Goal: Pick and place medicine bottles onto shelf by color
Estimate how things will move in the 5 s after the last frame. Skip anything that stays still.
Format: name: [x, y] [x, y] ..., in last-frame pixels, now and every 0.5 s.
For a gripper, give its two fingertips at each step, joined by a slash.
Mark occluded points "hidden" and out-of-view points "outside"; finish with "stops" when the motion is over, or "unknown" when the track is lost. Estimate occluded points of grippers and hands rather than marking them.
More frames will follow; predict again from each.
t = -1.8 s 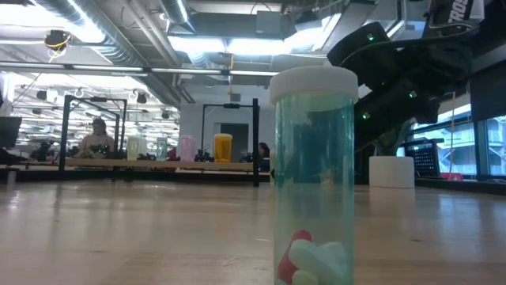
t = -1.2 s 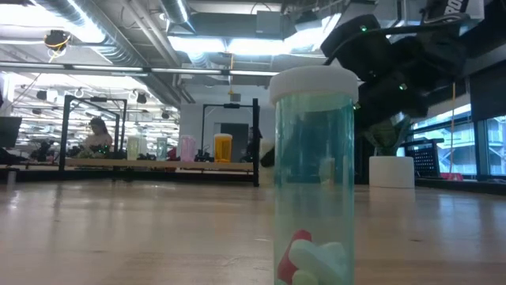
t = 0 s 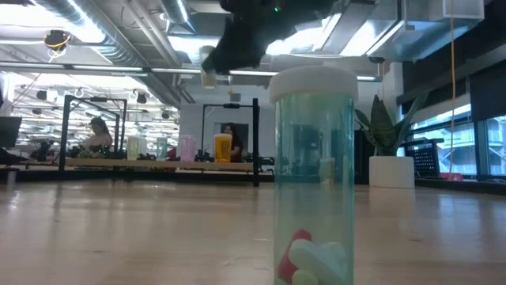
yellow pill bottle: [208, 67] [203, 51] [201, 44] [201, 44] [201, 45] [200, 45] [200, 44] [198, 46] [187, 50] [163, 55] [143, 64]
robot's left gripper: outside [196, 12]/outside [201, 28]/[194, 13] [203, 40]/[196, 28] [205, 40]/[199, 28] [204, 39]/[200, 32] [203, 37]/[201, 33] [203, 37]/[200, 33] [193, 37]/[190, 33] [158, 40]/[161, 38] [140, 50]/[145, 49]
robot's right gripper: [203, 69]/[206, 73] [198, 50]/[200, 54] [196, 47]/[198, 51] [196, 48]/[199, 51] [196, 47]/[199, 51] [195, 45]/[198, 49] [194, 45]/[198, 49] [194, 44]/[198, 50] [209, 50]/[214, 60] [228, 33]/[232, 44] outside/[245, 13]

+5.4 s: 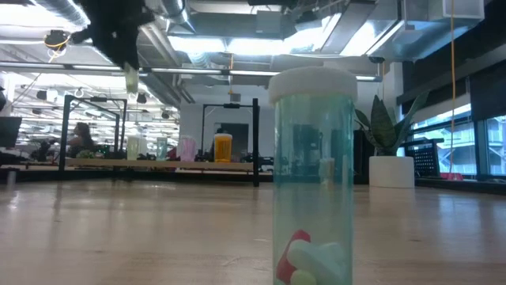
yellow pill bottle: [131, 78] [131, 108] [133, 121] [127, 130] [122, 136] [121, 141] [120, 145] stops
robot's left gripper: [130, 72]/[137, 71] [130, 106]/[137, 106] [134, 114]/[141, 115] [129, 124]/[136, 125] [121, 128]/[129, 130] [118, 135]/[125, 137] [120, 136]/[128, 137] stops

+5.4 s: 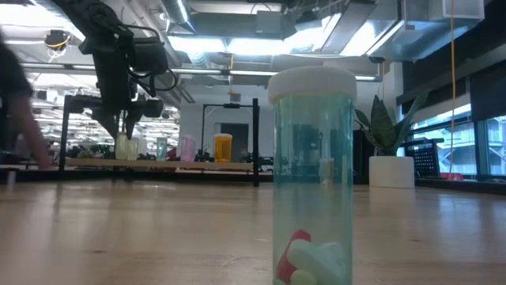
robot's left gripper: [119, 138]/[130, 138] [117, 138]/[131, 138] [110, 137]/[130, 139] [116, 122]/[136, 122] [146, 82]/[159, 81] [141, 59]/[145, 56] [103, 43]/[89, 26] [26, 11]/outside [13, 2]/outside outside outside
robot's right gripper: outside/[245, 0] outside/[245, 0] outside/[246, 0] outside/[245, 0] outside/[246, 0] outside/[245, 0] outside/[245, 0] outside outside outside outside

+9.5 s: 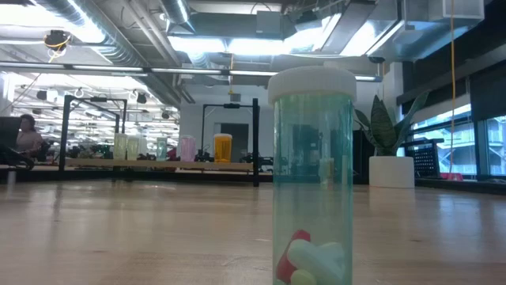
light blue pill bottle: hidden hidden hidden hidden [64, 43] [122, 66] [145, 80] [154, 108] [158, 127] [149, 132] [156, 133]
robot's left gripper: outside outside outside outside [82, 45]/[80, 36] [126, 69]/[130, 65] [152, 75]/[156, 74] [158, 107]/[163, 107] [161, 124]/[166, 125] [159, 126]/[164, 126] [158, 130]/[164, 131]
robot's right gripper: outside outside outside outside outside outside outside [246, 10]/[247, 22] stops

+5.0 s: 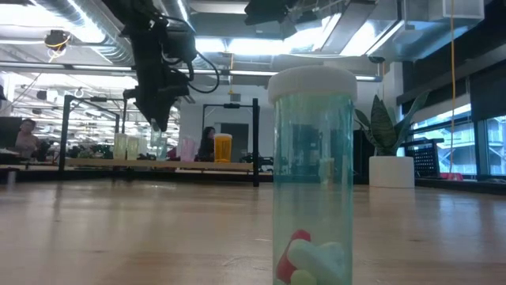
light blue pill bottle: [156, 133] [154, 135] [154, 141] [153, 143] stops
robot's left gripper: [158, 130]/[164, 131] [157, 130]/[163, 131] [156, 139]/[163, 139] [156, 139]/[162, 140] [155, 139]/[161, 140] [154, 144]/[160, 144] [155, 143]/[162, 144] [155, 143]/[162, 144] [153, 143]/[163, 144] [153, 141]/[163, 141] [156, 125]/[165, 125]

